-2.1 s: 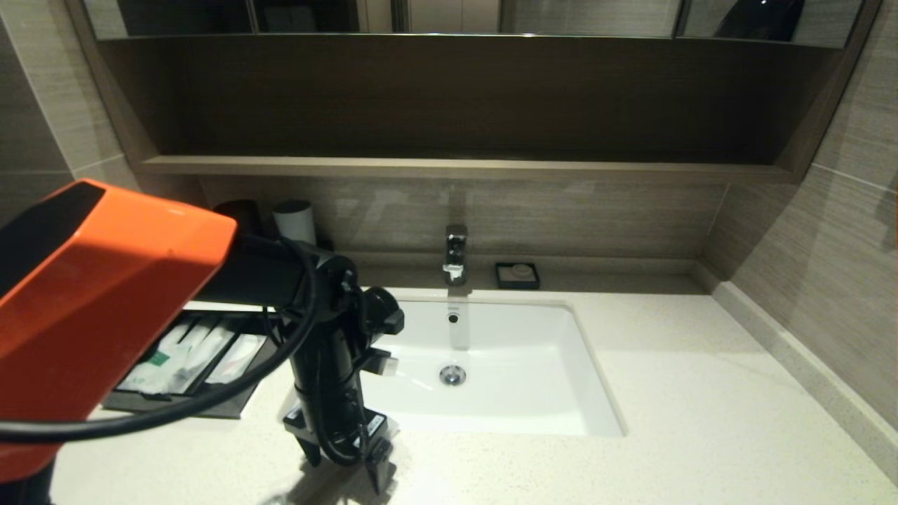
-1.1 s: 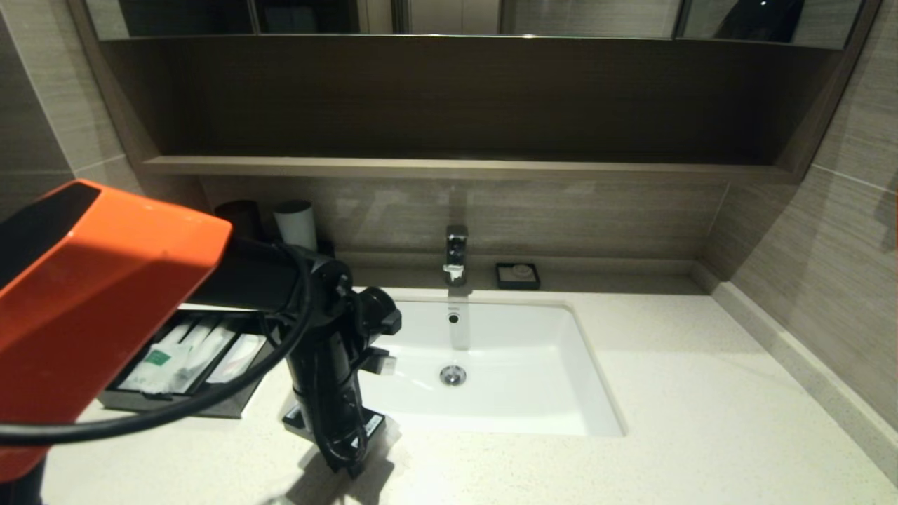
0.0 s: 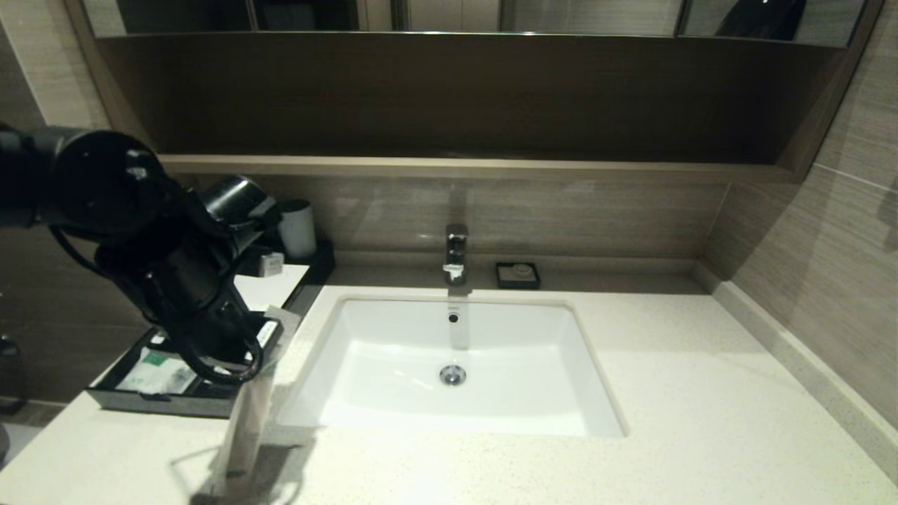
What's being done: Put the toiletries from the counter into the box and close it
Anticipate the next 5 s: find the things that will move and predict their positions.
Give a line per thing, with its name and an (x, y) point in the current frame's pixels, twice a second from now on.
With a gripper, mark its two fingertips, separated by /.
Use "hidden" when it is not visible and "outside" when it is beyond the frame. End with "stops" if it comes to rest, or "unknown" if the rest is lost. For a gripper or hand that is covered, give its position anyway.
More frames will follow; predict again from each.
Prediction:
long white toiletry packet: (254, 401) (192, 365) (130, 376) (146, 379) (161, 382) (176, 384) (178, 383) (194, 374) (204, 367) stops
robot's left gripper: (270, 352)/(272, 353) (199, 326)/(201, 326) (134, 355)/(137, 355) (143, 371)/(145, 371) (113, 423)/(116, 423) (85, 485)/(87, 484) (125, 456)/(127, 456) (150, 403)/(151, 403) (170, 390)/(172, 390) (183, 371)/(185, 371) (117, 409)/(120, 409)

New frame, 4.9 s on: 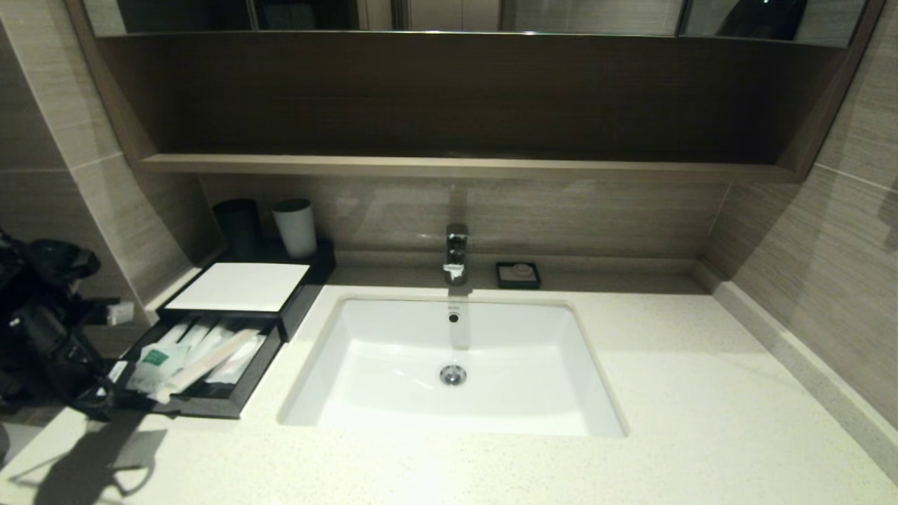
long white toiletry packet: (205, 365) (205, 363) (206, 359) (218, 339) (227, 321) hidden hidden hidden hidden hidden hidden
black toiletry box drawer: (194, 365) (195, 362) (199, 358) (216, 335) (231, 315) (236, 309) stops
robot's left gripper: (138, 398)/(140, 398) (114, 412)/(116, 412) (155, 373)/(157, 373) (177, 331)/(179, 330) (205, 317)/(207, 317) (202, 296)/(204, 296) (155, 313)/(157, 313) outside outside outside outside

